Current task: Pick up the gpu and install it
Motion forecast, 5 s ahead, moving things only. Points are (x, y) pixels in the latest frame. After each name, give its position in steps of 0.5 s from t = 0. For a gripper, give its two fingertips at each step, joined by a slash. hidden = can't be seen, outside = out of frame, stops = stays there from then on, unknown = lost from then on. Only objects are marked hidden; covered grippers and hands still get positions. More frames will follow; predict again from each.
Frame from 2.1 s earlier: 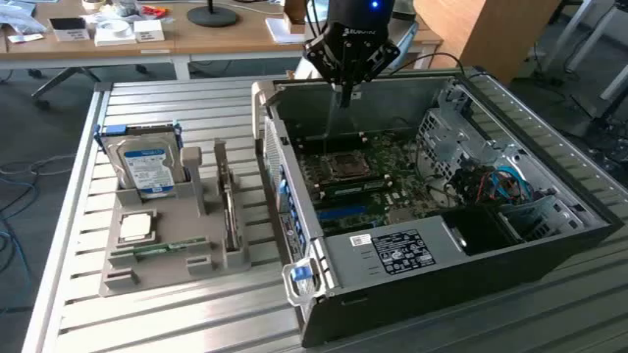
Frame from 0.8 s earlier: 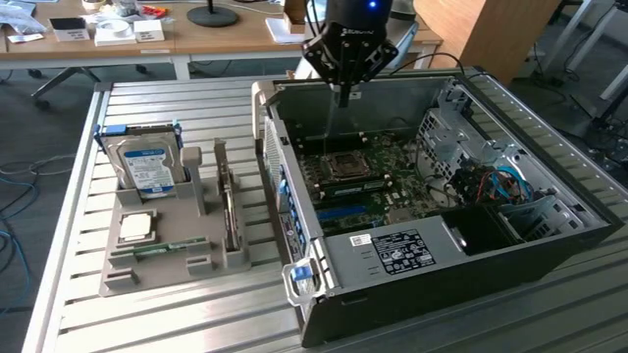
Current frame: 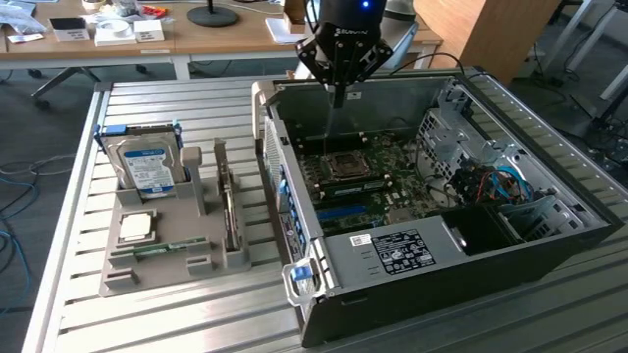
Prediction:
gripper: (335, 104)/(334, 104) (332, 104)/(331, 104) (329, 104)/(329, 104) (327, 105)/(326, 105) (325, 105)/(325, 105) (324, 105)/(323, 105) (322, 105)/(322, 105) (321, 105)/(320, 105) (319, 106)/(319, 106) stops

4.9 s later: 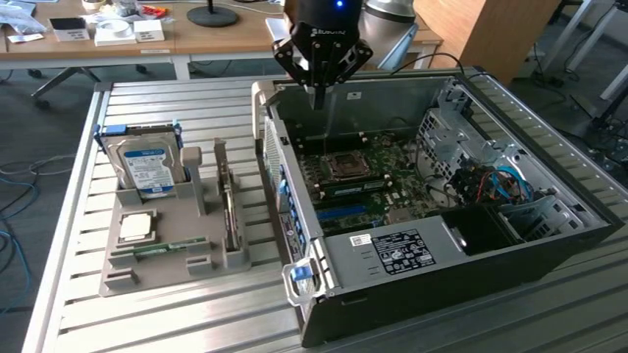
gripper: (316, 106)/(315, 106) (314, 106)/(313, 106) (311, 106)/(311, 106) (308, 107)/(308, 107) (306, 107)/(305, 107) (303, 107)/(303, 107) (301, 107)/(300, 107) (298, 108)/(297, 108) (295, 108)/(295, 108) (292, 108)/(292, 108) (290, 109)/(289, 109)

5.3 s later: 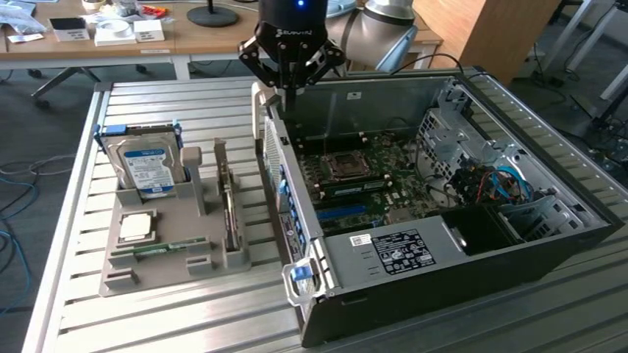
gripper: (288, 109)/(287, 109) (284, 109)/(284, 109) (281, 109)/(281, 109) (278, 110)/(277, 110) (274, 110)/(273, 110) (271, 110)/(271, 110) (271, 110)/(270, 110) (271, 110)/(270, 110) (270, 111)/(270, 111) (266, 111)/(265, 111) (258, 112)/(258, 112)

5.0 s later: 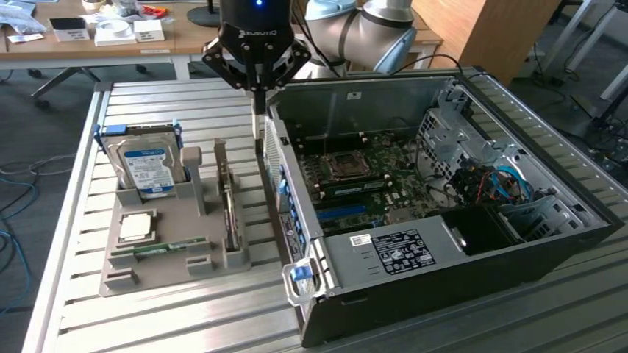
gripper: (258, 112)/(258, 112) (252, 113)/(251, 113) (246, 113)/(245, 113) (236, 114)/(236, 114) (230, 115)/(230, 115) (227, 115)/(227, 115) (223, 116)/(222, 116) (221, 116)/(221, 116) (222, 119)/(221, 119) (222, 123)/(222, 123) (223, 125)/(222, 125)

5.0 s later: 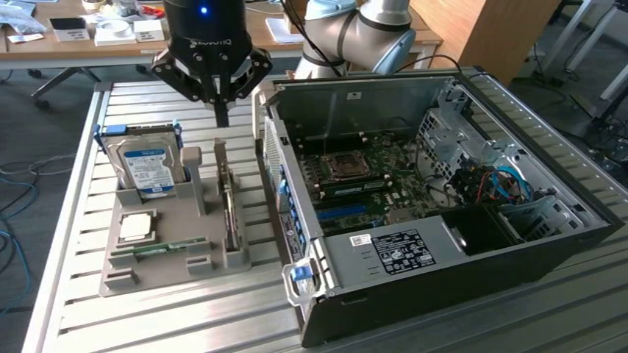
gripper: (223, 125)/(222, 125) (223, 127)/(222, 127) (223, 128)/(223, 128) (223, 130)/(223, 130) (223, 130)/(223, 130) (223, 130)/(223, 130) (224, 132)/(223, 132) (223, 134)/(222, 134) (221, 136)/(221, 136) stops

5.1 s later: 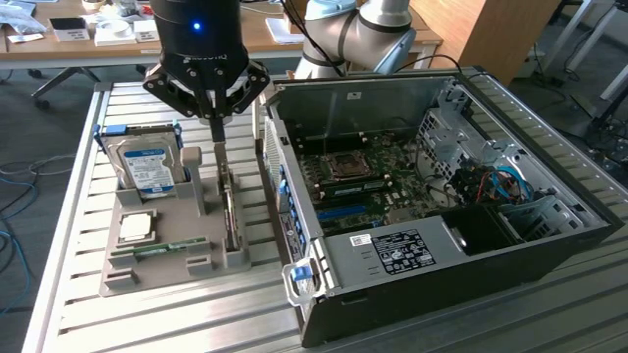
gripper: (219, 140)/(219, 140) (219, 141)/(219, 141) (219, 141)/(219, 141) (219, 141)/(219, 141) (219, 141)/(219, 141) (223, 140)/(215, 141) (232, 139)/(206, 141) stops

